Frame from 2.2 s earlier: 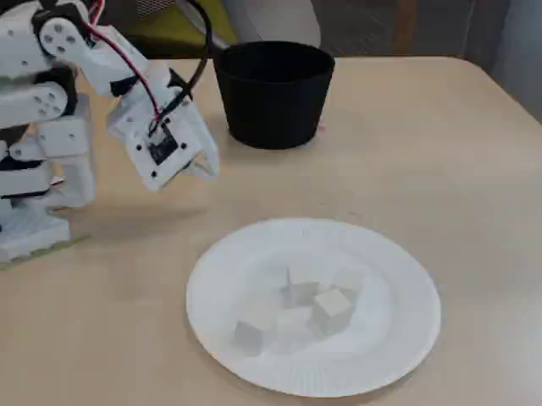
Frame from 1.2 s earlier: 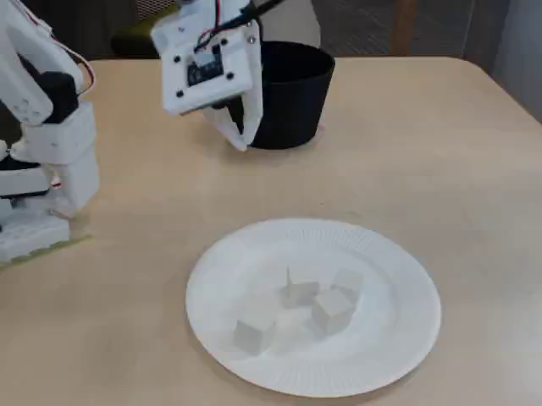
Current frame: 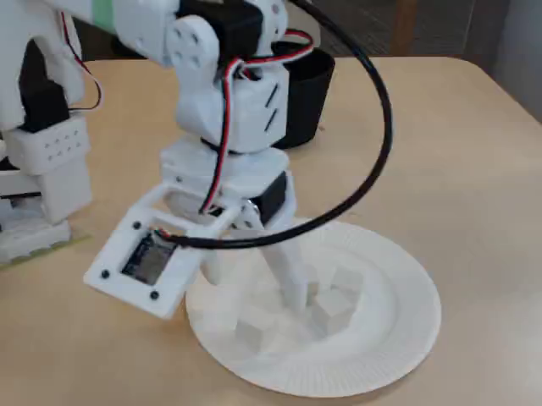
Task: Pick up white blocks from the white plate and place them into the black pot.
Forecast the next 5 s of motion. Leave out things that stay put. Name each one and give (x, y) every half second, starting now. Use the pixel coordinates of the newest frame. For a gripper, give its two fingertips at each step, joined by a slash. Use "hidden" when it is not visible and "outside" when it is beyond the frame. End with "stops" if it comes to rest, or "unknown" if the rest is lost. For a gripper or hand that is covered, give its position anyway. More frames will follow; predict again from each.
white block: (256, 329) (256, 329) hidden (380, 134) hidden hidden hidden hidden hidden hidden hidden
gripper: (213, 281)/(287, 314) (230, 312)/(300, 345) (252, 333)/(272, 343) (390, 53)/(412, 38) (279, 8)/outside (285, 47)/(294, 34) (284, 66)/(293, 52) (283, 120)/(283, 120) (265, 179)/(265, 179) (294, 246)/(294, 246) (275, 278)/(325, 273)

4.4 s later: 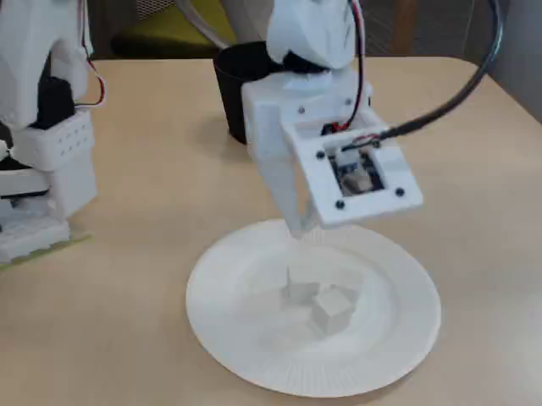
white block: (333, 311) (333, 311) (333, 311) (333, 311) (333, 311) (349, 271) (391, 171) hidden hidden (268, 30) hidden
gripper: (298, 230)/(298, 230) (277, 272)/(314, 268) (287, 294)/(352, 287) (295, 298)/(357, 290) (307, 307)/(368, 298) (316, 323)/(337, 321) (366, 238)/(390, 234) outside (262, 39)/(272, 27) (264, 52)/(273, 41) (275, 42)/(297, 12)

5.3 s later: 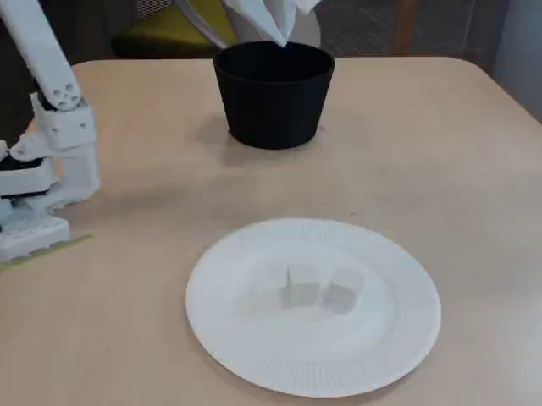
white block: (302, 285) (302, 285) (302, 285) (302, 285) (302, 285) (302, 285) (302, 285) (337, 259) (394, 142) hidden (285, 8)
white block: (344, 289) (344, 289) (344, 289) (344, 289) (344, 289) (344, 289) (344, 289) (357, 289) (364, 289) stops
gripper: (289, 45)/(289, 45) (242, 137)/(242, 137) (178, 187)/(178, 187) (217, 219)/(207, 248) (276, 253)/(280, 282) (297, 261)/(304, 292) (310, 278)/(317, 307) (331, 281)/(337, 294) (402, 172)/(421, 167) outside (286, 20)/(290, 4)

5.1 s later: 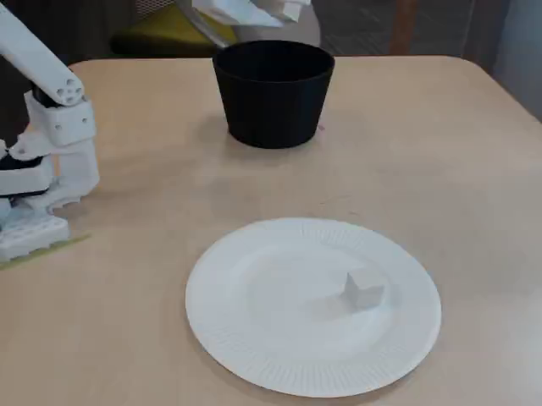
white block: (364, 289) (364, 289) (364, 289) (364, 289) (364, 289) (364, 289) (364, 289) (364, 289) (361, 288) (388, 255) hidden
gripper: (283, 26)/(288, 11) (264, 34)/(269, 15) (259, 36)/(260, 32) (313, 123)/(313, 123) (332, 197)/(332, 197) (334, 265)/(334, 265) (345, 273)/(402, 257) (334, 286)/(394, 272) (342, 291)/(362, 287) (395, 215)/(419, 209) outside

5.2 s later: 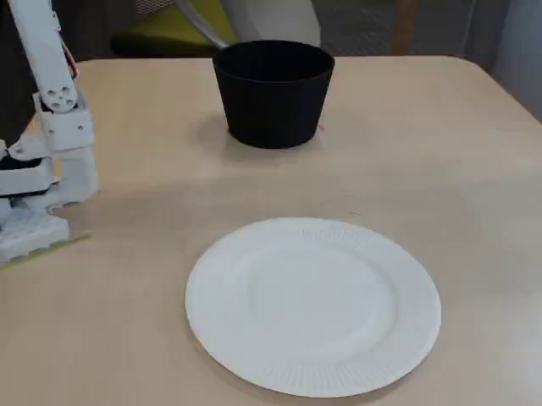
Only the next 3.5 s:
white block: hidden (266, 9) (274, 34) hidden hidden hidden hidden hidden
gripper: outside (265, 8)/outside (271, 51)/(279, 39) (277, 44)/(294, 16) outside (242, 88)/(242, 88) (226, 164)/(226, 164) (221, 180)/(221, 180)

